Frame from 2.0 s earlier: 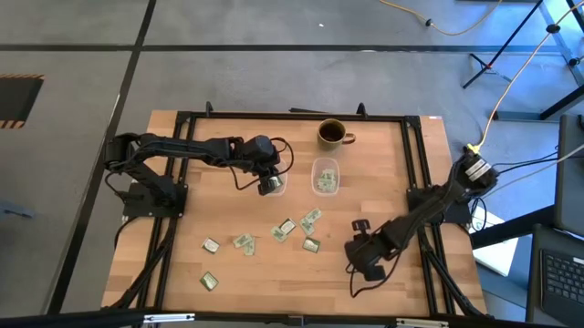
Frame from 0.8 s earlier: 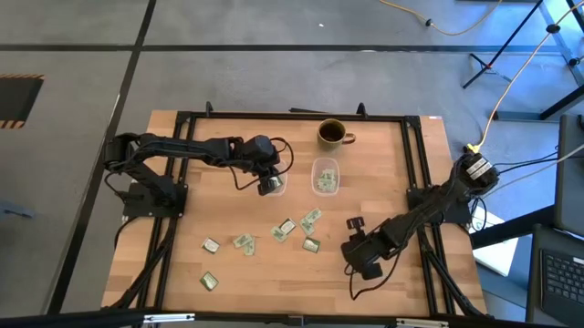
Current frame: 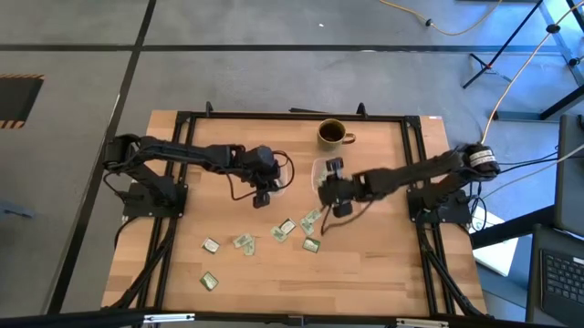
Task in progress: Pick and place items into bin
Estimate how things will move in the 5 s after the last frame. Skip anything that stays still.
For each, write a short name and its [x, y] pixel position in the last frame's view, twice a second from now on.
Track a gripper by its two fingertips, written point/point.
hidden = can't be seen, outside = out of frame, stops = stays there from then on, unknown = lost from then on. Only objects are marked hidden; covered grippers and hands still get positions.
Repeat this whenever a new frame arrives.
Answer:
robot's left gripper: [278, 188]/[278, 190] [278, 192]/[278, 194] [278, 193]/[278, 195] [278, 194]/[278, 197] [284, 208]/[282, 211] [291, 214]/[286, 224] [287, 215]/[284, 224] [288, 219]/[286, 228] [288, 222]/[286, 231] stops
robot's right gripper: [325, 186]/[324, 182] [324, 178]/[324, 174] [324, 182]/[323, 178] [326, 177]/[325, 167] [326, 189]/[325, 178] [331, 191]/[330, 179] stops

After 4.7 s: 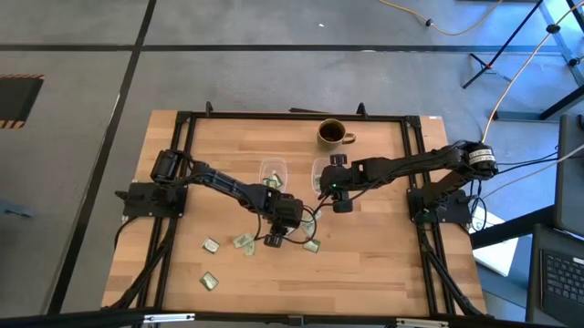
robot's left gripper: [287, 226]/[285, 232] [285, 222]/[284, 226] [283, 219]/[282, 222] [277, 183]/[277, 187] [273, 176]/[274, 180] [266, 178]/[267, 185] [274, 177]/[275, 183] [276, 183]/[277, 188] stops
robot's right gripper: [329, 190]/[328, 179] [323, 209]/[320, 198] [322, 214]/[319, 202] [322, 214]/[319, 202] [320, 214]/[318, 203] [321, 214]/[318, 203] [321, 218]/[318, 207] [314, 223]/[311, 212] [316, 224]/[313, 216] [318, 220]/[316, 214] [318, 210]/[317, 204]

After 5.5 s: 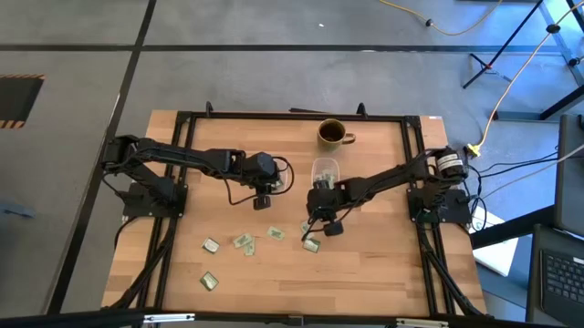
robot's right gripper: [317, 216]/[316, 211] [318, 215]/[317, 212] [318, 213]/[318, 212] [322, 192]/[322, 192] [323, 181]/[323, 180] [323, 184]/[323, 181] [319, 212]/[316, 204] [312, 228]/[309, 220] [309, 232]/[306, 226] stops

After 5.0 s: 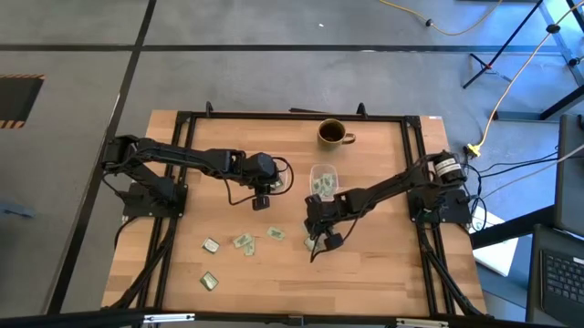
stack of miniature banknotes: [312, 244] [311, 242] [311, 242] [311, 242] [311, 242] [311, 242] [311, 242] [311, 242] [309, 242] [310, 237] [311, 232]
miniature banknote: [308, 227] hidden hidden hidden hidden [318, 193] stops
robot's left gripper: [274, 184]/[275, 189] [274, 184]/[275, 189] [274, 185]/[275, 190] [274, 185]/[275, 190] [274, 185]/[275, 190] [274, 185]/[275, 190] [274, 185]/[275, 190] [274, 185]/[275, 190] [274, 185]/[275, 190] [274, 185]/[275, 190] [293, 195]/[291, 200]
robot's right gripper: [310, 229]/[310, 228] [318, 199]/[318, 198] [323, 182]/[323, 181] [323, 184]/[323, 177] [320, 207]/[318, 198] [321, 199]/[319, 190] [320, 244]/[315, 234] [315, 249]/[311, 240] [314, 247]/[311, 239] [314, 244]/[312, 240] [312, 238]/[310, 234]

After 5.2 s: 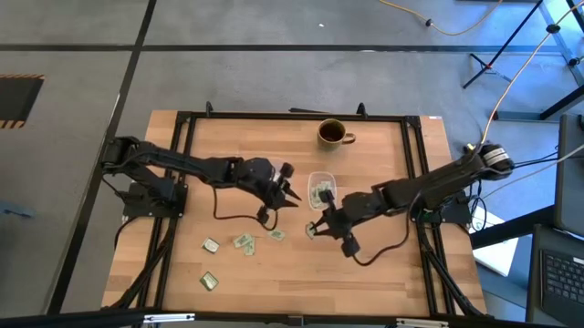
stack of miniature banknotes: [311, 231] [309, 228] [307, 226] [306, 226] [305, 226] [304, 227] [298, 234] [293, 241] stops
robot's left gripper: [301, 200]/[298, 205] [305, 214]/[300, 221] [306, 214]/[301, 222] [304, 221]/[301, 224] [303, 224]/[301, 226] [302, 225]/[301, 226] [302, 222]/[302, 222] [299, 222]/[299, 222] [290, 227]/[290, 227] [295, 234]/[290, 243] [297, 239]/[293, 248]

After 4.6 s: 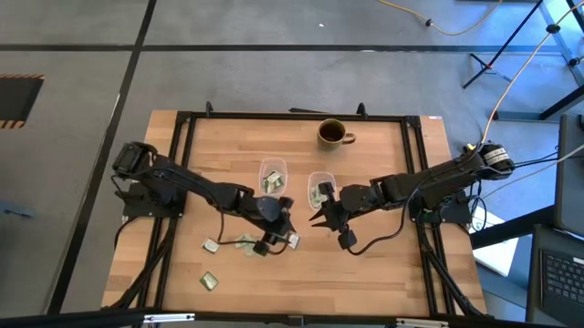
stack of miniature banknotes: [293, 241] [293, 241] [293, 241] [293, 241] [293, 241] hidden hidden hidden hidden hidden [272, 176]
robot's left gripper: [295, 233]/[291, 242] [298, 239]/[293, 249] [297, 233]/[293, 242] [294, 237]/[291, 246] [293, 239]/[291, 244] [289, 231]/[288, 235] [278, 188]/[277, 191] [274, 176]/[275, 179] [272, 179]/[272, 185] [270, 198]/[269, 207] [283, 228]/[279, 237]

